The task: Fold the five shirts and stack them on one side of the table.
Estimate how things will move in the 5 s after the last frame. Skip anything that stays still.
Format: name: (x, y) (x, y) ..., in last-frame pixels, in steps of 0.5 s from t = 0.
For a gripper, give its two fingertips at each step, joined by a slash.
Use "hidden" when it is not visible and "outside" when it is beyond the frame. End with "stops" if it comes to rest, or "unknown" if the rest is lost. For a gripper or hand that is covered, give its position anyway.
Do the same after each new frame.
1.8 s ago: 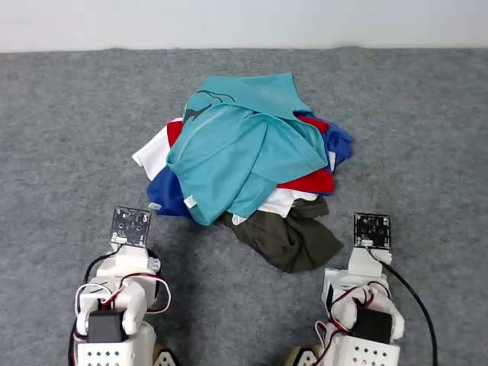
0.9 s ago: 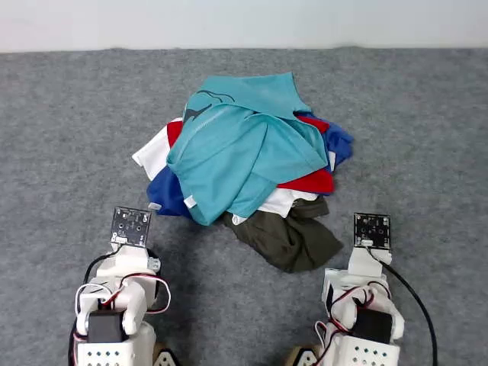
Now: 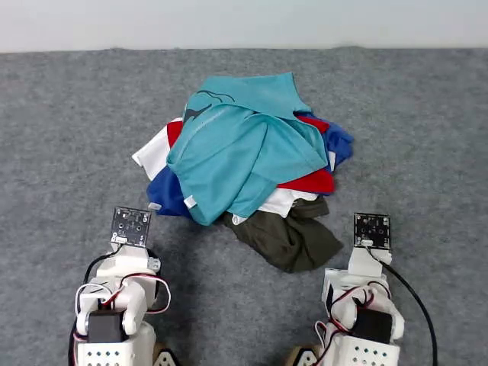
teal shirt: (244, 146) (244, 146) (244, 146) (244, 146) (244, 146) (245, 146) (214, 135) (161, 117) (113, 109) (85, 137) (57, 166)
red shirt: (255, 155) (255, 155) (255, 155) (255, 155) (255, 155) (255, 155) (228, 153) (183, 149) (141, 150) (111, 169) (82, 188)
blue shirt: (248, 165) (248, 165) (248, 165) (248, 165) (248, 165) (248, 165) (228, 164) (194, 161) (162, 162) (132, 180) (102, 199)
left gripper: (131, 264)/(137, 265) (133, 262)/(139, 263) (138, 252)/(144, 254) (146, 231)/(154, 235) (169, 188)/(201, 212) (194, 175)/(230, 206) (170, 156)/(198, 180) (113, 128)/(129, 141) (69, 108)/(78, 113) (76, 119)/(99, 131) (83, 130)/(120, 149)

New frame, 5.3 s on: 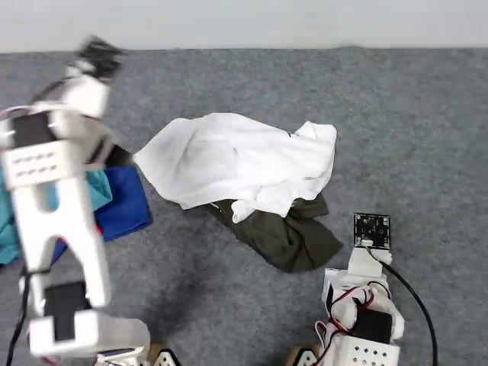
white shirt: (239, 162) (243, 161) (247, 161) (164, 153) (81, 145) (50, 147) (53, 155) (56, 162) stops
left gripper: (88, 137)/(133, 159) (131, 159)/(157, 172) (175, 180)/(181, 185) outside outside outside outside (85, 104)/(126, 128) (168, 183)/(199, 210) (216, 205)/(237, 232) (264, 227)/(274, 253)

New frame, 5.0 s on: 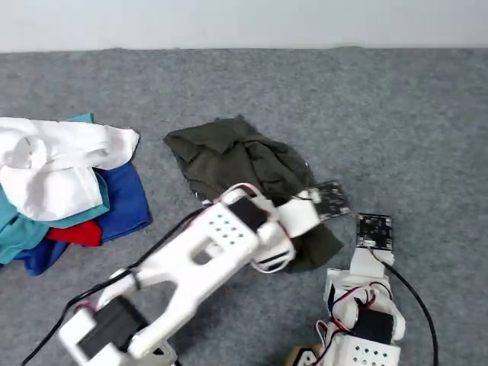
dark olive shirt: (255, 192) (255, 191) (244, 192) (244, 193) (244, 194) (244, 193) (244, 191) (229, 189) (210, 187) (191, 186) (186, 186)
left gripper: (264, 227)/(274, 253) (272, 230)/(278, 246) (219, 222)/(222, 230) (225, 241)/(223, 265) (231, 259)/(225, 300) (236, 265)/(230, 297) (236, 263)/(234, 274) (188, 240)/(189, 246) (129, 212)/(132, 216) (70, 184)/(75, 187) (59, 183)/(65, 185)
right gripper: (353, 269)/(359, 270) (397, 280)/(403, 282) (411, 290)/(417, 292) (409, 291)/(415, 294) (408, 293)/(414, 295) (407, 294)/(413, 296) (407, 294)/(413, 296) (389, 284)/(395, 285) (367, 273)/(373, 272) (345, 262)/(351, 258) (307, 248)/(322, 233)

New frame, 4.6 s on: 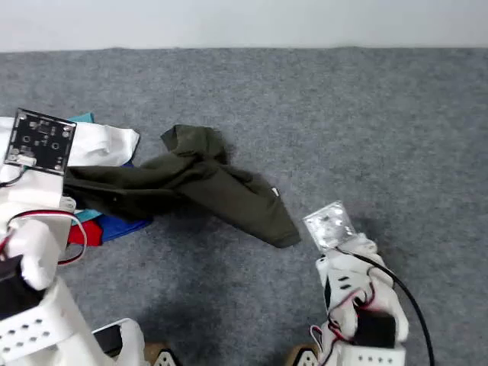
left gripper: (58, 178)/(63, 181) (60, 184)/(65, 186) (61, 187)/(66, 189) (60, 186)/(66, 188) (46, 168)/(52, 171) (43, 167)/(48, 170) (43, 171)/(48, 174) (47, 177)/(52, 179) (50, 180)/(56, 182) stops
right gripper: (340, 259)/(346, 255) (298, 245)/(316, 228) (263, 235)/(289, 211) (260, 221)/(270, 213) (281, 166)/(286, 162) (295, 145)/(308, 136) (307, 134)/(328, 119) (284, 141)/(313, 120) (233, 190)/(259, 164) (204, 231)/(222, 207) (229, 215)/(237, 205)

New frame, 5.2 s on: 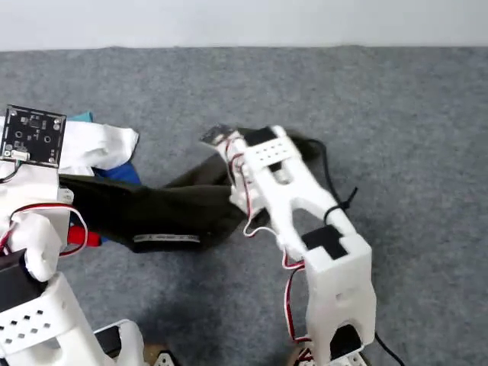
left gripper: (53, 180)/(59, 182) (53, 178)/(59, 180) (53, 177)/(59, 179) (53, 169)/(58, 172) (53, 169)/(58, 172) (53, 171)/(59, 173) (54, 173)/(60, 175) (55, 175)/(60, 177) (55, 175)/(60, 177) (55, 175)/(60, 177) (70, 163)/(75, 165)
right gripper: (249, 205)/(253, 200) (247, 201)/(252, 196) (268, 174)/(273, 169) (284, 179)/(290, 174) (275, 193)/(281, 187) (266, 195)/(274, 185) (257, 198)/(266, 182) (249, 199)/(258, 182) (255, 189)/(261, 182) (260, 171)/(264, 166) (266, 157)/(271, 152)

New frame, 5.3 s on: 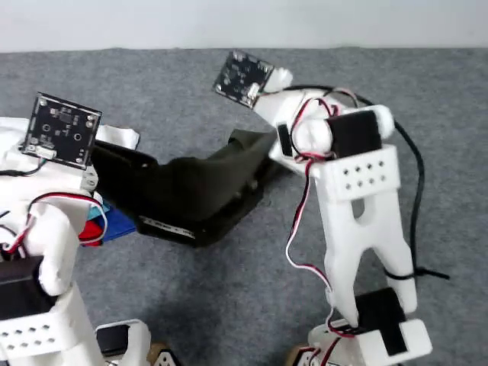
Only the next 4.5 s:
dark olive shirt: (193, 184) (198, 192) (206, 199) (207, 200) (209, 200) (208, 199) (205, 196) (205, 180) (211, 144) (197, 139)
left gripper: (85, 151)/(91, 153) (93, 162)/(98, 164) (101, 171)/(106, 173) (96, 171)/(101, 173) (91, 171)/(97, 174) (88, 171)/(93, 173) (87, 168)/(92, 171) (71, 143)/(77, 145) (33, 83)/(42, 83) (7, 60)/(16, 58)
right gripper: (274, 153)/(278, 147) (280, 208)/(287, 198) (281, 213)/(292, 194) (272, 229)/(281, 214) (262, 246)/(270, 234) (259, 248)/(266, 239) (265, 230)/(270, 223) (291, 202)/(296, 196) (347, 157)/(352, 151) (378, 134)/(383, 129)

